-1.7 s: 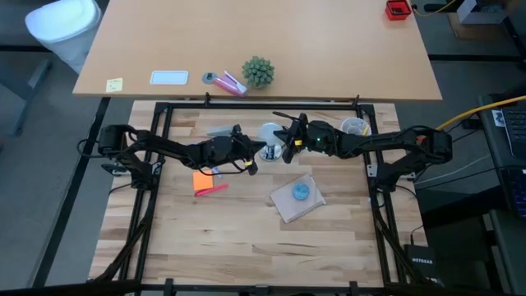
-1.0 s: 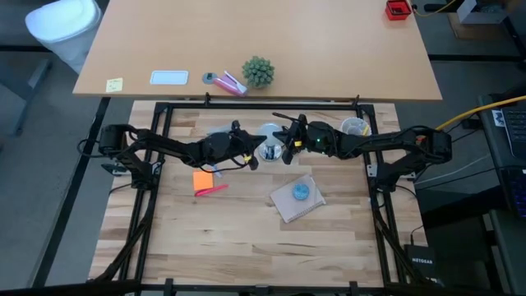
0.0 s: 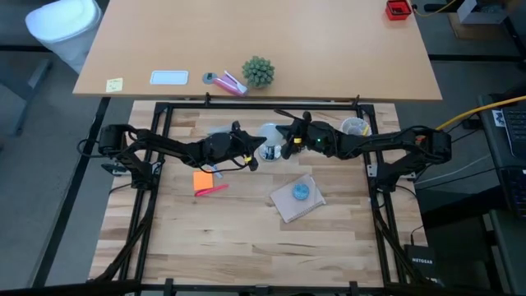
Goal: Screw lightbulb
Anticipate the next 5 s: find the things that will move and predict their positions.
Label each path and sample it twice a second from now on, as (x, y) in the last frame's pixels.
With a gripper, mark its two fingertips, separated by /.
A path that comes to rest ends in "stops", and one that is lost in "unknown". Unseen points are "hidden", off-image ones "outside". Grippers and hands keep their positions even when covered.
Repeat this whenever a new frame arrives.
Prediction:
robot's left gripper: (266, 139)/(266, 139) (266, 139)/(266, 139) (268, 138)/(268, 138) (268, 148)/(268, 148) (265, 141)/(265, 141) (262, 135)/(262, 135) (258, 129)/(258, 129) (258, 119)/(258, 119) (267, 140)/(267, 140) stops

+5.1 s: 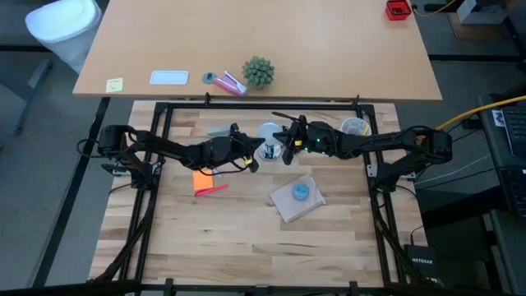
robot's left gripper: (265, 140)/(265, 140) (265, 140)/(265, 140) (265, 140)/(265, 140) (265, 140)/(265, 140) (265, 141)/(265, 141) (266, 140)/(266, 140) (267, 143)/(267, 143) (266, 150)/(266, 150) (263, 140)/(263, 140) (259, 133)/(259, 133) (258, 126)/(258, 126)

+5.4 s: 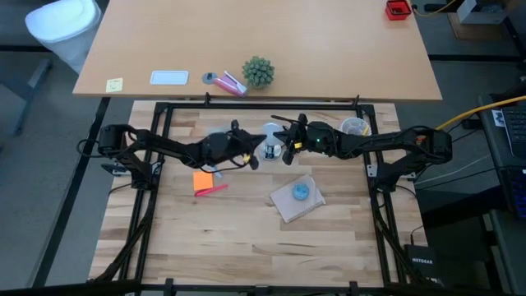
robot's left gripper: (266, 135)/(266, 135) (265, 139)/(265, 139) (265, 139)/(265, 139) (265, 139)/(265, 139) (265, 139)/(265, 139) (266, 137)/(266, 137) (268, 144)/(268, 144) (265, 139)/(265, 139) (260, 132)/(260, 132) (256, 124)/(256, 124) (265, 126)/(265, 126)
robot's right gripper: (274, 134)/(275, 134) (274, 134)/(274, 133) (274, 129)/(274, 129) (279, 122)/(279, 122) (279, 125)/(280, 125) (280, 126)/(280, 126) (280, 126)/(280, 126) (280, 126)/(280, 126) (278, 130)/(278, 130) (274, 135)/(274, 134) (274, 134)/(275, 134)

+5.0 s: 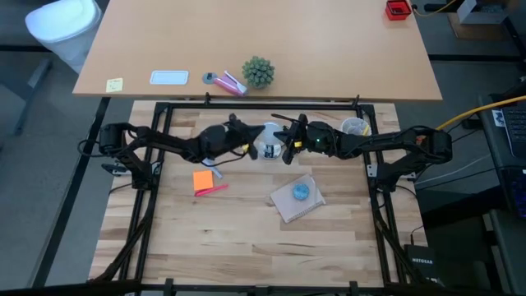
robot's left gripper: (265, 126)/(265, 126) (265, 136)/(265, 136) (265, 137)/(265, 137) (265, 137)/(265, 137) (265, 137)/(265, 137) (267, 136)/(267, 136) (267, 145)/(267, 145) (262, 137)/(262, 137) (258, 130)/(258, 130) (260, 125)/(260, 125) (266, 137)/(266, 137)
robot's right gripper: (274, 134)/(275, 134) (274, 134)/(275, 134) (275, 128)/(275, 127) (280, 124)/(280, 124) (280, 126)/(280, 126) (280, 127)/(280, 126) (280, 127)/(280, 126) (278, 129)/(278, 129) (274, 135)/(274, 135) stops

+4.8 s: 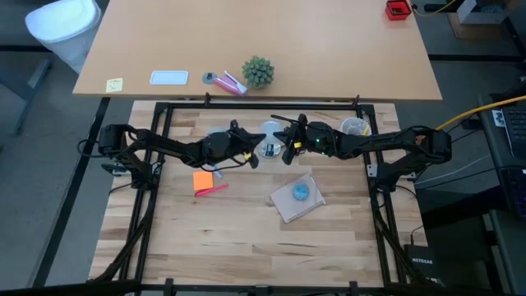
robot's left gripper: (266, 135)/(266, 135) (265, 139)/(265, 139) (265, 139)/(265, 139) (265, 139)/(265, 139) (265, 139)/(265, 139) (261, 133)/(261, 133) (258, 126)/(258, 126) (267, 131)/(267, 131) (266, 137)/(266, 137) stops
robot's right gripper: (274, 134)/(275, 134) (274, 133)/(274, 133) (274, 129)/(274, 128) (280, 119)/(281, 118) (279, 125)/(279, 125) (276, 130)/(276, 130) (274, 133)/(274, 132) (274, 132)/(274, 132) (274, 132)/(274, 132) (274, 131)/(274, 131) (275, 124)/(276, 123)

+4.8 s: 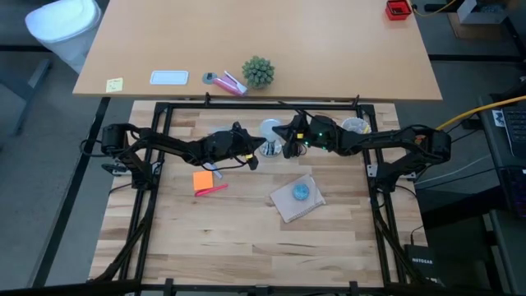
robot's left gripper: (266, 139)/(266, 139) (266, 139)/(266, 139) (264, 136)/(264, 136) (259, 128)/(259, 128) (260, 120)/(260, 120) (267, 130)/(267, 130) (265, 132)/(265, 132) (265, 132)/(265, 132) (265, 133)/(265, 133) (268, 136)/(268, 136) (267, 139)/(267, 139)

